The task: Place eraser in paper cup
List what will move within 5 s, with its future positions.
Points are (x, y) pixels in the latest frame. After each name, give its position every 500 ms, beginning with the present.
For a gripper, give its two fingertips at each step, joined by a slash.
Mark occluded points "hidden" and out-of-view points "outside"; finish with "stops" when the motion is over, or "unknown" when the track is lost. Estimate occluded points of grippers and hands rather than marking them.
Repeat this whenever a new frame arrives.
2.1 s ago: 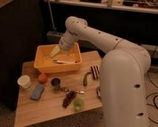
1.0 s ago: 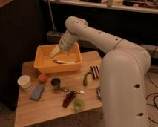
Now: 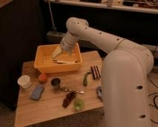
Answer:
striped eraser: (96, 72) (96, 72) (96, 72) (96, 72) (96, 72) (96, 72) (96, 72) (96, 72) (96, 72) (94, 69) (87, 64)
robot's right gripper: (52, 58)/(66, 55) (67, 61)/(81, 58) (81, 65)/(96, 64) (82, 65)/(96, 64) (82, 67)/(96, 65) (85, 70)/(98, 67) (86, 69)/(99, 66) (88, 73)/(99, 71) (93, 73)/(98, 72) (93, 71)/(96, 71) (92, 64)/(95, 63)

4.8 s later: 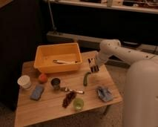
striped eraser: (93, 65) (79, 62) (64, 59) (49, 63) (43, 70) (43, 69) (31, 62) (18, 62) (12, 66) (16, 70) (20, 75)
robot's right gripper: (93, 67)/(96, 67) (88, 58)/(91, 58) (68, 55)/(72, 53) (52, 62)/(55, 60) (43, 71)/(45, 68) (44, 71)/(46, 68) (36, 64)/(37, 60) (21, 59)/(21, 56) (11, 68)/(11, 65) (17, 74)/(17, 71) (18, 76)/(19, 73)

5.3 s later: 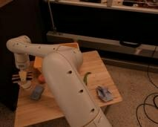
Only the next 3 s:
robot's right gripper: (22, 78)/(23, 75) (21, 78)/(22, 75) (22, 79)/(23, 76) (21, 81)/(23, 74) (21, 83)/(25, 71) (20, 83)/(24, 71) (25, 80)/(29, 68)

